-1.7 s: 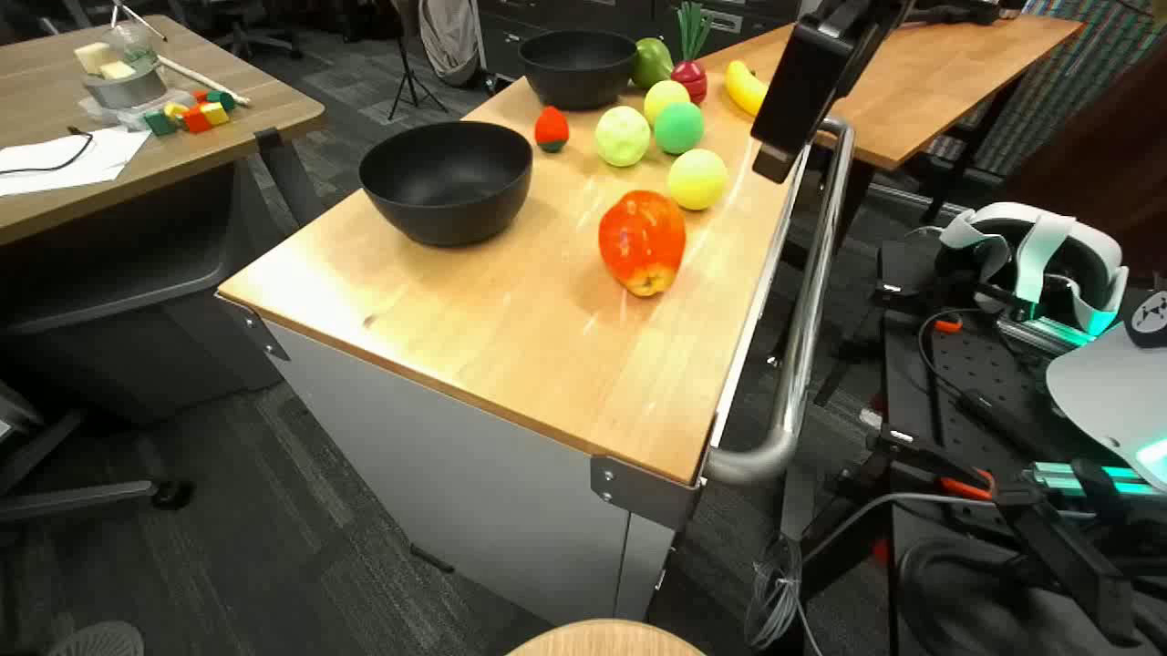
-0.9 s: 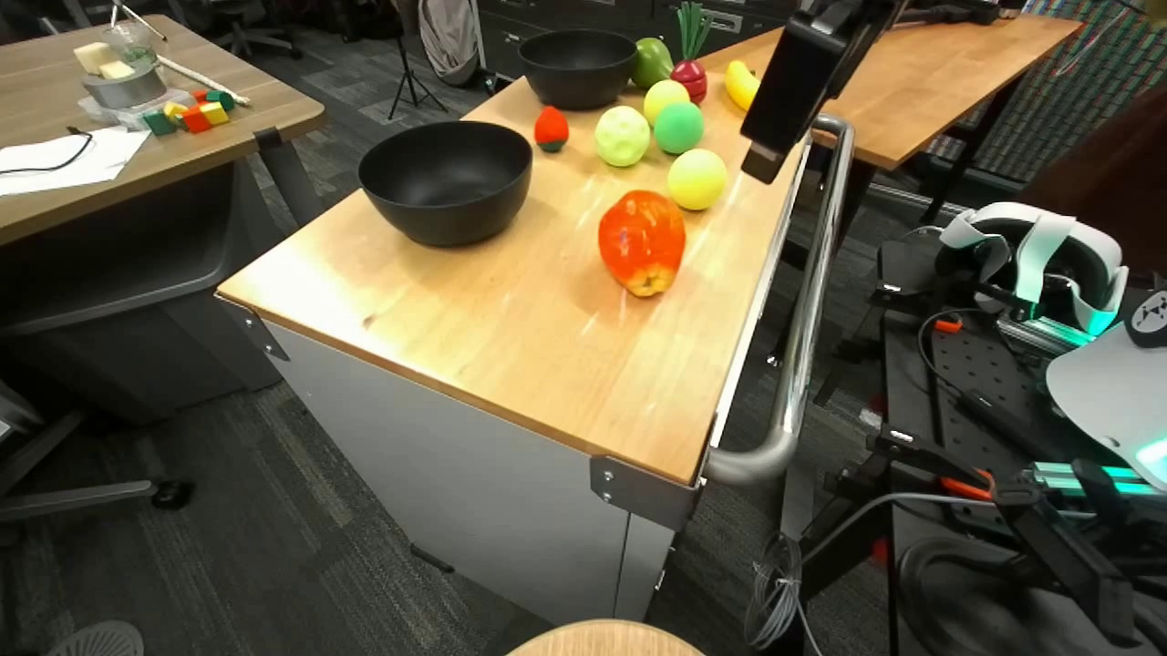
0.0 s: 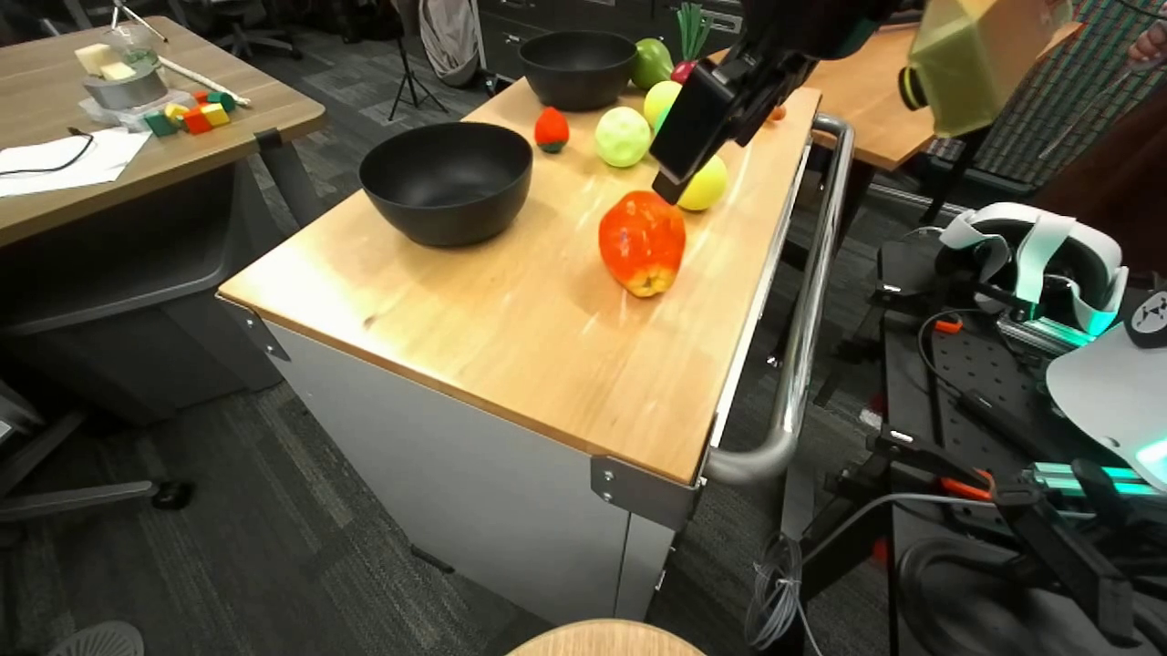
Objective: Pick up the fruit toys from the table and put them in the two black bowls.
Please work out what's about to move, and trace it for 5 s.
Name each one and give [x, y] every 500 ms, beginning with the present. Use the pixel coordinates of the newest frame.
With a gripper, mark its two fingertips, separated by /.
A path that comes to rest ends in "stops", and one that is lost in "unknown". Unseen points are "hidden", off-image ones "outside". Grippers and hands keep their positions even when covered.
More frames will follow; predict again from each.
red-orange toy fruit: [642, 242] [639, 241] [628, 241] [632, 230] [647, 219] [658, 220] [667, 224] [671, 184] [671, 0] hidden hidden
gripper: [730, 140]/[666, 194] [713, 159]/[656, 218] [677, 179]/[623, 238] [648, 186]/[591, 241] [653, 175]/[595, 222] [661, 187]/[603, 232] [656, 206]/[613, 242] [655, 214]/[614, 244] outside outside outside

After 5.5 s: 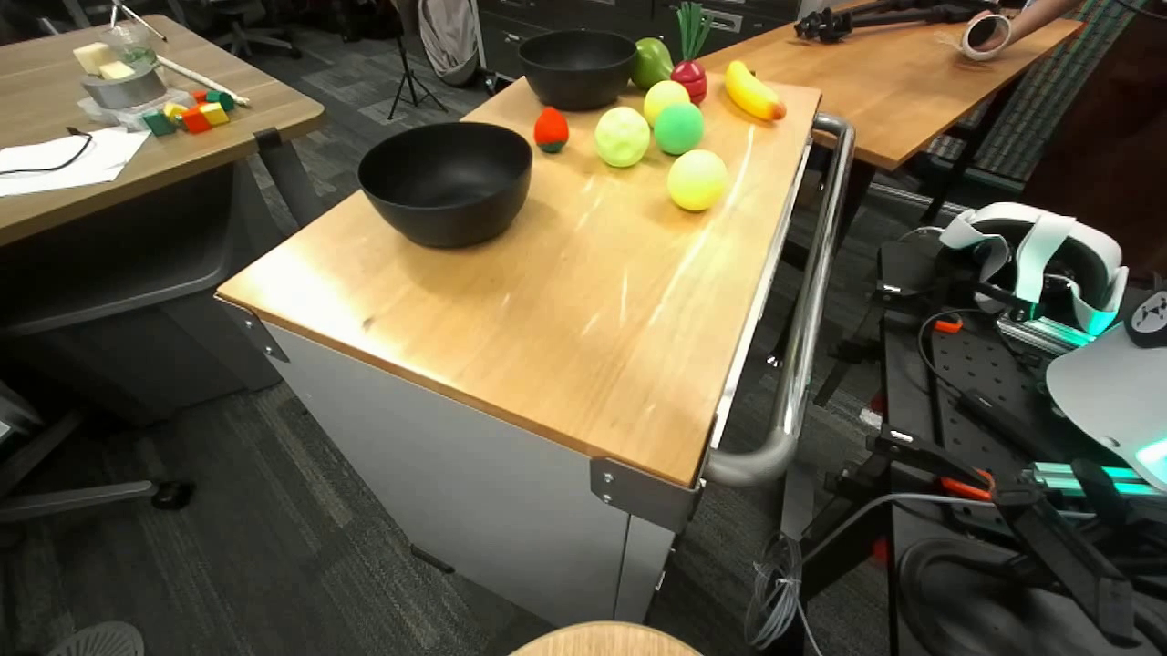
red-orange toy fruit: hidden hidden [638, 0] hidden hidden hidden hidden [594, 44] [567, 55] [558, 58] [558, 58]
dark green toy avocado: [651, 64] [651, 64] [651, 64] [651, 64] [651, 64] [651, 64] [651, 64] [665, 59] [701, 61] stops

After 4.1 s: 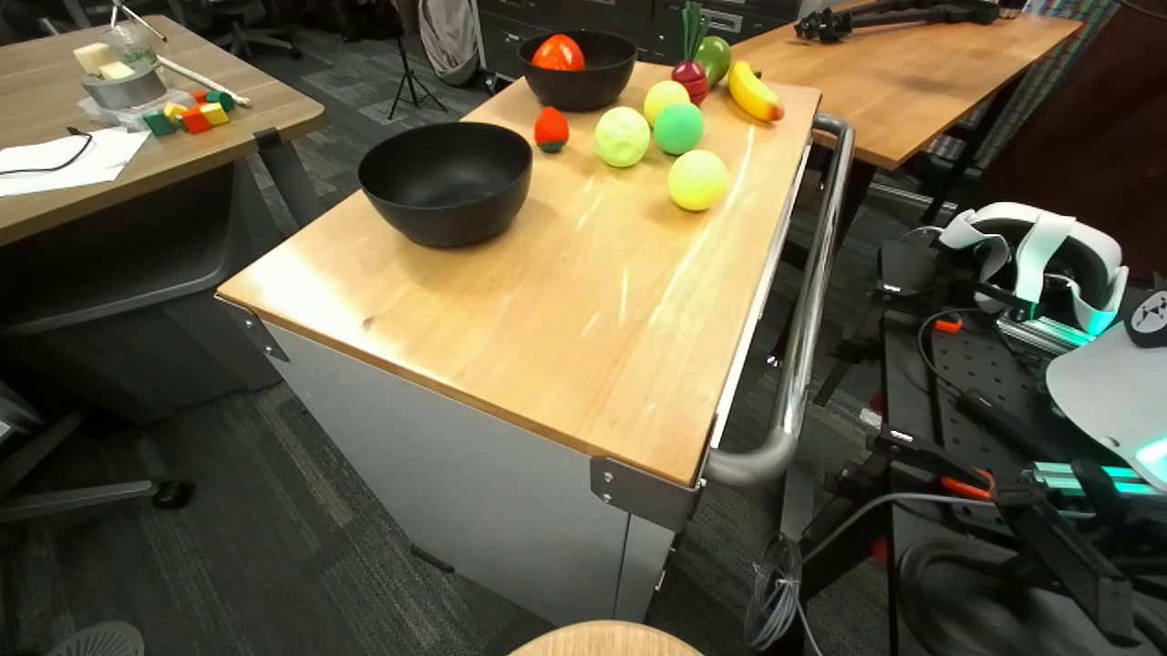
yellow toy banana: [753, 93] [753, 93] [753, 93] [753, 93] [753, 93] [753, 93] [753, 93] [753, 93] [753, 93] [753, 94] [730, 67]
dark green toy avocado: [711, 62] [710, 62] [710, 62] [709, 62] [709, 62] [709, 62] [709, 62] [709, 62] [707, 62] [703, 62] [661, 63]
gripper: outside outside outside outside outside outside outside outside [784, 74]/[728, 79] [764, 104]/[727, 114] [727, 89]/[707, 94]

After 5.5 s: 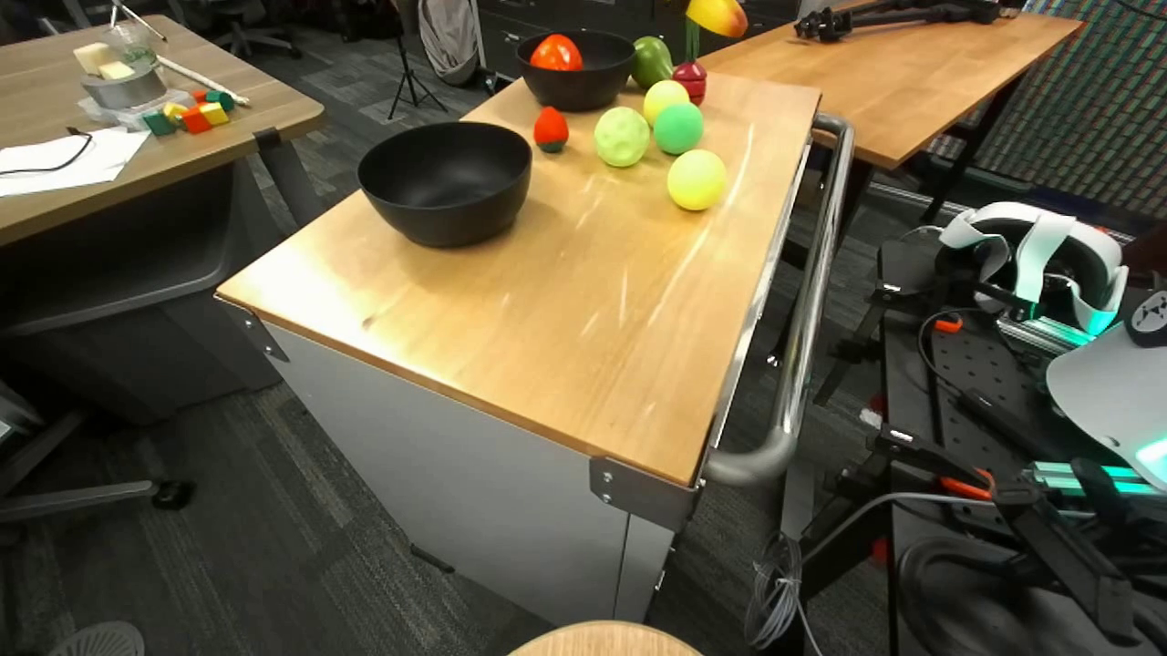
yellow toy banana: [711, 5] [591, 24] [433, 10] [427, 55] [411, 124] [402, 129] [402, 129] [418, 120] [452, 96] [474, 92] [476, 93]
dark green toy avocado: [651, 62] [656, 62] [669, 59] [676, 58] [692, 58] [688, 58] [694, 58] [697, 58] [686, 58] [689, 58] [699, 58]
gripper: [693, 15]/[672, 14] [575, 30]/[553, 29] [391, 3]/[362, 2] [437, 79]/[417, 83] [432, 159]/[416, 167] [413, 160]/[384, 176] [419, 153]/[383, 178] [421, 158]/[405, 168] [429, 129]/[428, 129] [439, 111]/[439, 111] [443, 112]/[436, 114]

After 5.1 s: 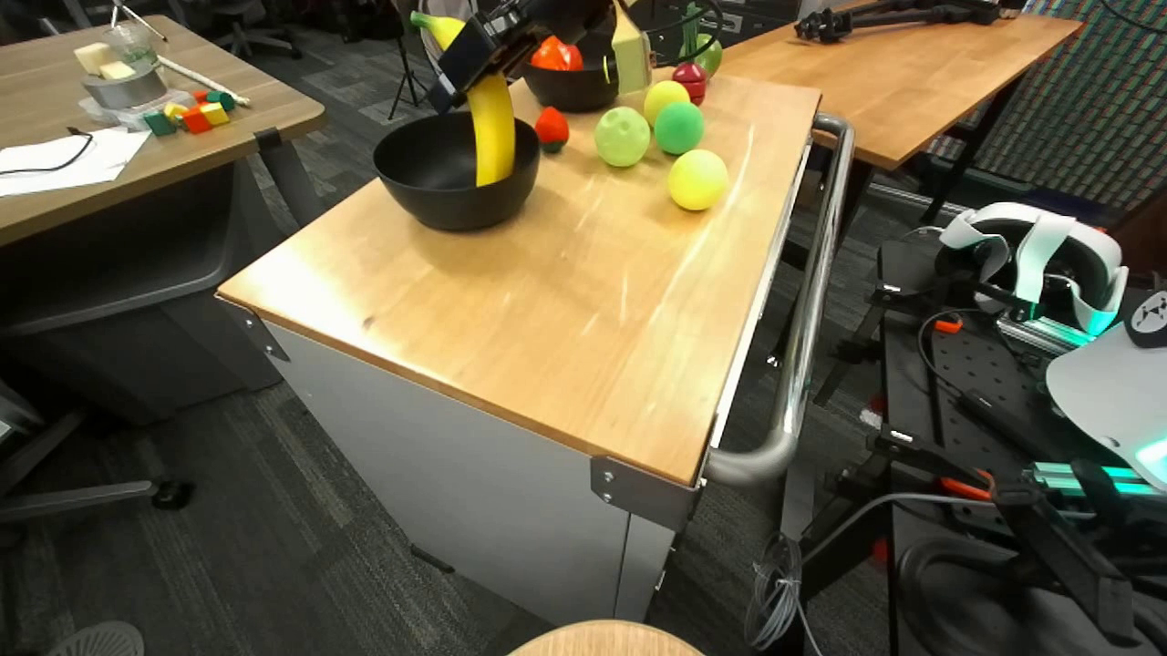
yellow toy banana: [476, 93] [481, 95] [471, 109] [459, 124] stops
gripper: [444, 109]/[434, 112] [463, 54]/[429, 59] [480, 26]/[437, 28] [519, 24]/[472, 33] [534, 29]/[487, 43] [582, 88]/[546, 116] [637, 64]/[613, 106] [646, 90]/[624, 130] [658, 133]/[633, 169] [652, 114]/[625, 152] [644, 99]/[619, 141]

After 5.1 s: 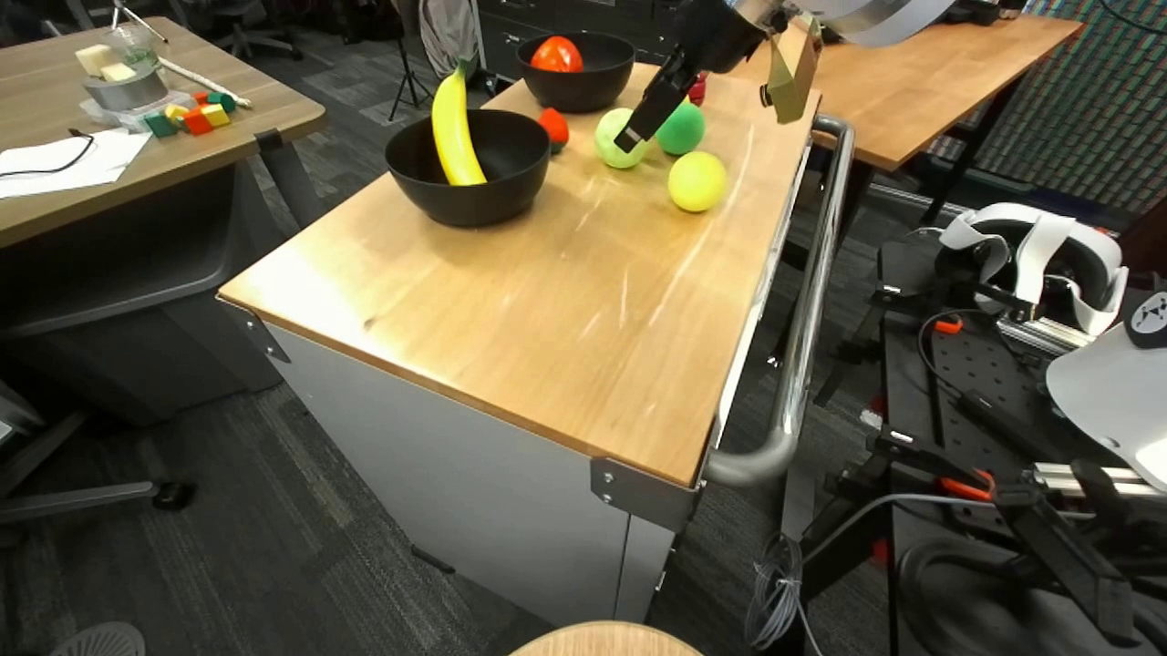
light green round toy fruit: [622, 137] [622, 137] [617, 135] [604, 107] [574, 13] hidden [518, 106] [513, 149] [512, 159] stops
gripper: [645, 104]/[621, 146] [637, 117]/[612, 158] [617, 117]/[599, 144] [602, 123]/[596, 132] outside outside [513, 88]/[506, 92] [513, 119]/[478, 140] [538, 88]/[482, 86] [548, 34]/[493, 22] outside/[576, 7]

